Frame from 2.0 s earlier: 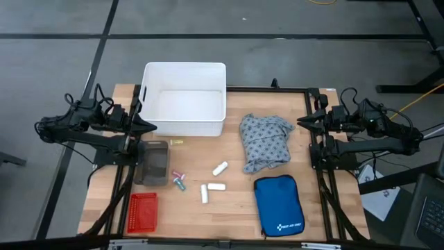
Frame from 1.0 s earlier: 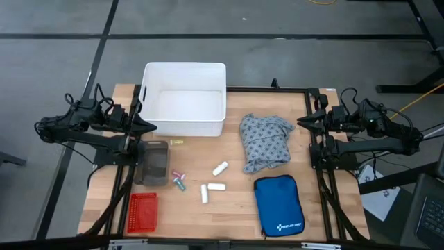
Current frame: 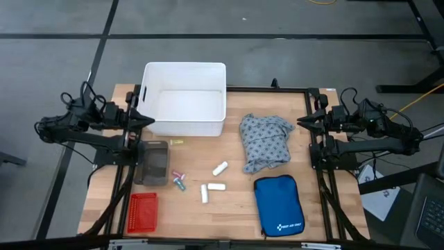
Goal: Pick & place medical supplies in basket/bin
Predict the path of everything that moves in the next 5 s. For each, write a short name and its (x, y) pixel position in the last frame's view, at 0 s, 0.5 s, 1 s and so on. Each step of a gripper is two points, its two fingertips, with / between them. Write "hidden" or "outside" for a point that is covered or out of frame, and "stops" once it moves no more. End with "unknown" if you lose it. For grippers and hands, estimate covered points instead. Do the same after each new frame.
robot's left gripper: (158, 120)/(158, 120) (158, 115)/(158, 115) (164, 116)/(164, 116) (175, 120)/(175, 122) (179, 127)/(179, 134) (189, 144)/(188, 151) (199, 156)/(197, 163) (205, 162)/(205, 169) (220, 162)/(221, 168) (224, 166)/(226, 173) (223, 172)/(223, 175)
robot's right gripper: (297, 123)/(297, 121) (297, 123)/(297, 121) (297, 123)/(297, 121) (301, 115)/(301, 113) (286, 110)/(286, 108) (269, 107)/(269, 105) (258, 123)/(258, 121) (248, 127)/(248, 125) (247, 135)/(248, 133) (248, 144)/(248, 138) (248, 146)/(249, 141)

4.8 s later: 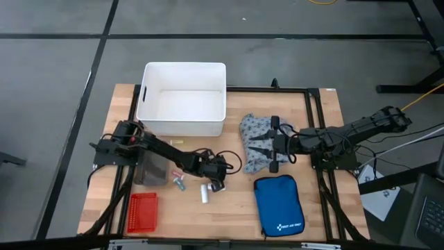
white gauze roll: hidden hidden (168, 160) (160, 163) (153, 165) hidden (149, 171) stops
robot's left gripper: (222, 169)/(224, 174) (217, 170)/(217, 172) (172, 159)/(173, 161) (152, 162)/(153, 164) (152, 159)/(156, 166) (184, 165)/(185, 176) (214, 174)/(212, 184) (220, 181)/(218, 190) (219, 182)/(218, 190) (211, 185)/(211, 187) (171, 162)/(171, 165)

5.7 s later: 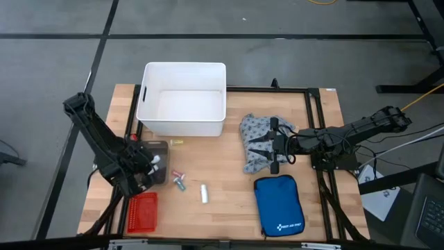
white gauze roll: (204, 194) (204, 194) (204, 194) hidden hidden hidden hidden (175, 159) (160, 157) stops
robot's left gripper: (153, 162)/(154, 165) (152, 160)/(157, 168) (172, 160)/(174, 170) (206, 177)/(201, 185) (209, 187)/(202, 193) (204, 188)/(203, 190) (200, 173)/(199, 175) (167, 157)/(167, 159) (152, 164)/(153, 167) (153, 159)/(157, 169) (174, 165)/(174, 176)

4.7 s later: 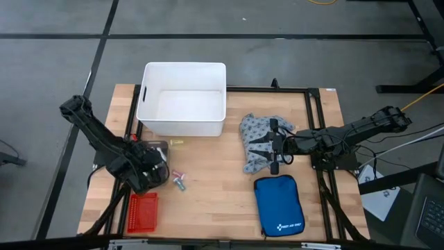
robot's left gripper: (159, 157)/(163, 167) (185, 173)/(182, 183) (191, 185)/(185, 193) (190, 186)/(184, 194) (187, 185)/(183, 191) (189, 187)/(186, 192) (186, 185)/(183, 190) (185, 186)/(183, 190) (189, 189)/(186, 193) (172, 205)/(171, 210) (152, 218)/(153, 223)

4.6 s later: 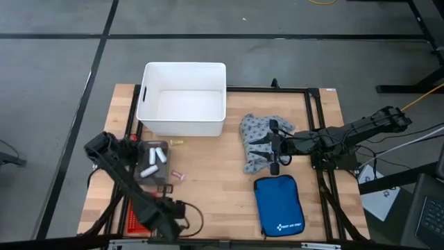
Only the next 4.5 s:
robot's left gripper: (168, 208)/(167, 213) (148, 219)/(149, 224) (144, 212)/(146, 219) (157, 200)/(160, 209) (184, 173)/(183, 181) (187, 173)/(185, 180) (185, 175)/(183, 182) stops

